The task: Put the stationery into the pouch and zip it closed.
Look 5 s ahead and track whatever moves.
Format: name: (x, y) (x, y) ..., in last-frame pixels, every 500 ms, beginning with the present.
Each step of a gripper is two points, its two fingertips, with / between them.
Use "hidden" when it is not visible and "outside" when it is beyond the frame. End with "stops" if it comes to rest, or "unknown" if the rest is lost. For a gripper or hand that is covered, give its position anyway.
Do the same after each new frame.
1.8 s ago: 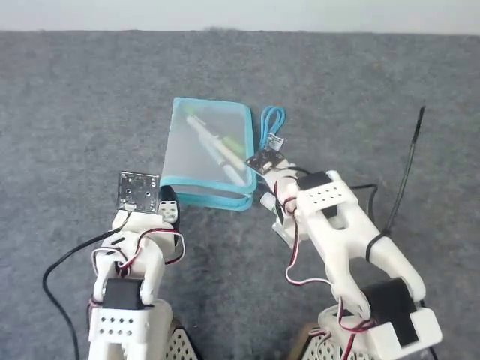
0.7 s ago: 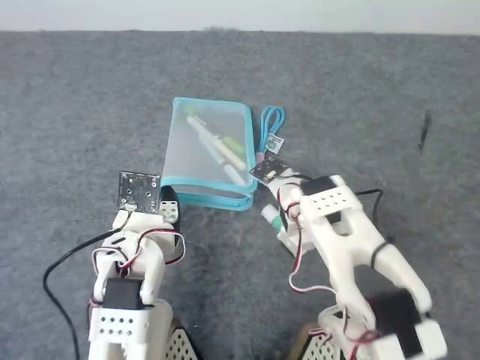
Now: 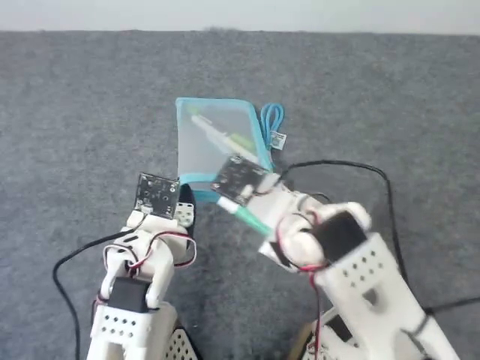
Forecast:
blue mesh zipper pouch: (222, 149) (226, 148) (230, 149) (230, 149) (220, 148) (227, 150) (220, 153) (213, 154) stops
green and white glue stick: (247, 217) (234, 216) (233, 188) (233, 166) hidden (207, 139) (201, 137) (196, 137) stops
left gripper: (181, 183)/(185, 184) (186, 184)/(191, 184) (195, 185)/(199, 187) (202, 187)/(207, 189) (205, 187)/(209, 190) (197, 187)/(201, 188) (174, 184)/(178, 184) (162, 182)/(167, 182) stops
right gripper: (248, 226)/(256, 214) (234, 223)/(242, 213) (231, 194)/(241, 184) (228, 168)/(238, 158) (220, 154)/(231, 143) (237, 155)/(253, 142) (260, 179)/(279, 165) (265, 191)/(285, 178) (268, 193)/(286, 179) (274, 195)/(286, 184) (280, 195)/(290, 186)

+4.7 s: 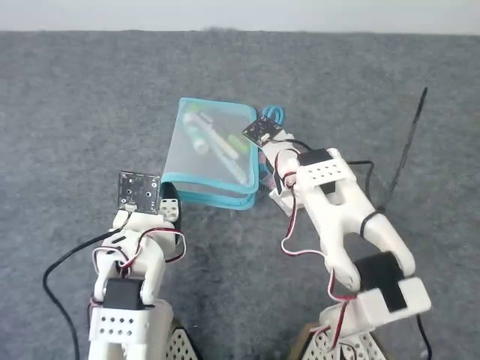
blue mesh zipper pouch: (213, 154) (213, 154) (213, 154) (214, 153) (221, 151) (220, 151) (215, 148) (202, 143) (208, 146) stops
green and white glue stick: (196, 137) (196, 137) (196, 137) (196, 136) (199, 135) (199, 135) (191, 133) (177, 134) (181, 134) stops
pink eraser: (280, 190) (286, 189) (293, 188) (270, 191) (224, 210) (218, 201) hidden (212, 151) stops
left gripper: (162, 182)/(167, 182) (162, 182)/(167, 182) (162, 182)/(167, 182) (164, 183)/(169, 183) (174, 186)/(179, 186) (175, 184)/(180, 184) (177, 183)/(182, 183) (181, 182)/(186, 183) stops
right gripper: (276, 195)/(286, 186) (283, 194)/(293, 185) (290, 194)/(300, 185) (271, 199)/(280, 190) (227, 219)/(234, 208) (219, 202)/(227, 192) (221, 174)/(230, 164) (215, 156)/(226, 145) (227, 158)/(242, 144) (247, 165)/(264, 151) (253, 155)/(270, 143)

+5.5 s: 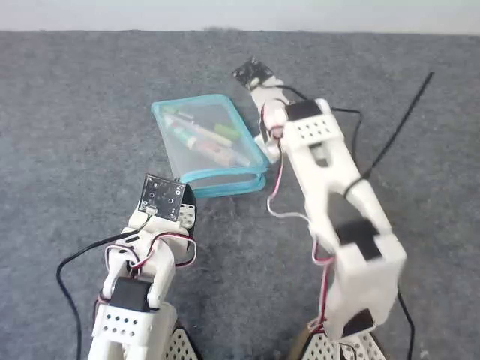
blue mesh zipper pouch: (209, 146) (209, 146) (209, 146) (210, 146) (209, 146) (206, 147) (216, 150) (224, 153) stops
green and white glue stick: (182, 135) (182, 135) (182, 135) (183, 135) (183, 133) (184, 131) (193, 133) (201, 135) stops
pink eraser: (215, 153) (215, 153) (215, 153) (215, 154) (214, 156) (212, 158) (220, 160) (226, 161) stops
right gripper: (258, 146)/(276, 135) (265, 137)/(286, 131) (267, 140)/(283, 136) (261, 142)/(268, 140) (252, 150)/(259, 148) (256, 162)/(263, 159) (267, 148)/(280, 145) (276, 139)/(294, 136) (279, 153)/(292, 145) (281, 167)/(290, 153) (287, 176)/(291, 162)

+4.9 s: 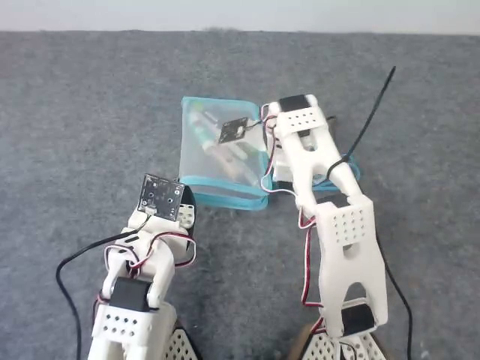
blue mesh zipper pouch: (224, 153) (230, 160) (240, 172) (246, 179) (253, 184) (265, 191) (260, 189) (246, 180) (234, 173) (229, 169) (228, 169)
green and white glue stick: (201, 135) (213, 138) (235, 143) (246, 146) (256, 154) (266, 165) (257, 165) (236, 157) (222, 151) (217, 147) (216, 146)
pink eraser: (226, 161) hidden hidden hidden hidden (259, 188) hidden hidden hidden hidden (229, 177)
left gripper: (182, 184)/(187, 184) (178, 184)/(182, 185) (170, 185)/(174, 186) (167, 185)/(178, 191) (173, 187)/(192, 198) (189, 190)/(200, 197) (185, 189)/(192, 194) (168, 186)/(174, 188) (166, 186)/(171, 187) stops
right gripper: (283, 178)/(288, 160) (284, 187)/(288, 179) (269, 215)/(273, 208) (265, 228)/(269, 221) (270, 234)/(274, 228) (278, 251)/(282, 244) (264, 253)/(268, 246) (237, 245)/(240, 237) (216, 253)/(218, 239) (225, 240)/(234, 218) (247, 261)/(257, 244)

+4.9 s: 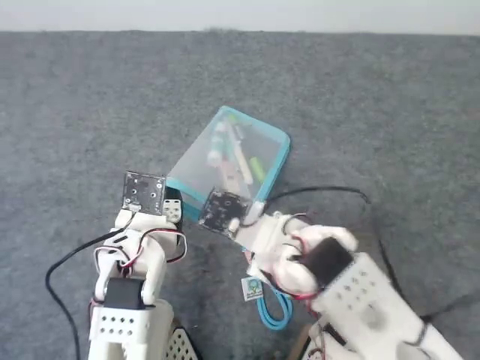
blue mesh zipper pouch: (229, 169) (223, 166) (234, 164) (246, 170) (253, 178) (243, 168) (243, 168) (241, 165) (232, 154) (227, 150) (227, 150)
green and white glue stick: (217, 146) (210, 143) (218, 143) (231, 149) (240, 155) (224, 144) (224, 144) (220, 143) (202, 138) (192, 135) (194, 136)
pink eraser: (230, 178) (226, 172) hidden hidden (247, 174) (237, 161) (237, 161) (234, 159) (221, 148) (213, 143) (214, 142)
left gripper: (165, 186)/(170, 187) (163, 185)/(167, 186) (171, 185)/(176, 186) (177, 186)/(182, 187) (180, 186)/(185, 187) (180, 186)/(185, 187) (180, 186)/(185, 187) (180, 186)/(186, 188) (181, 186)/(186, 187) stops
right gripper: (247, 263)/(259, 244) (243, 254)/(249, 246) (233, 232)/(238, 225) (227, 233)/(231, 226) (226, 250)/(229, 233) (237, 263)/(241, 209) (242, 256)/(252, 205) (246, 247)/(262, 197) (245, 224)/(262, 176) (243, 206)/(256, 158) (246, 201)/(258, 158)

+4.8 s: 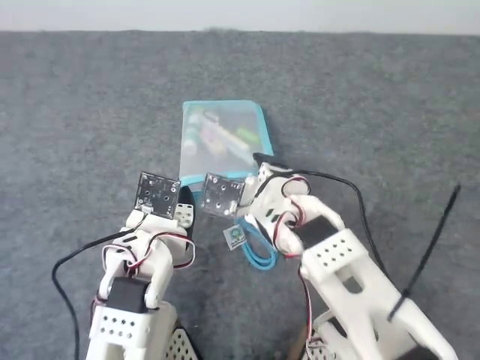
blue mesh zipper pouch: (227, 149) (227, 151) (228, 154) (228, 148) (227, 137) (227, 141) (227, 154) (229, 155) (240, 152) (251, 150) (259, 148)
green and white glue stick: (192, 135) (196, 138) (198, 139) hidden hidden hidden hidden hidden hidden (231, 134) (241, 130)
pink eraser: (212, 142) (216, 143) (219, 143) hidden hidden hidden hidden hidden hidden hidden (259, 145)
left gripper: (181, 184)/(185, 185) (176, 180)/(184, 181) (159, 168)/(180, 172) (129, 158)/(172, 158) (157, 170)/(202, 174) (191, 179)/(231, 193) (201, 180)/(232, 197) (192, 180)/(200, 184) (170, 175)/(177, 180) (160, 170)/(168, 178) (164, 170)/(174, 178)
right gripper: (243, 204)/(254, 155) (251, 196)/(263, 163) (260, 187)/(268, 172) (258, 178)/(264, 171) (255, 163)/(260, 156) (254, 169)/(259, 162) (253, 188)/(258, 181) (254, 193)/(259, 186) (266, 190)/(271, 184) (285, 182)/(291, 176) (299, 178)/(305, 173)

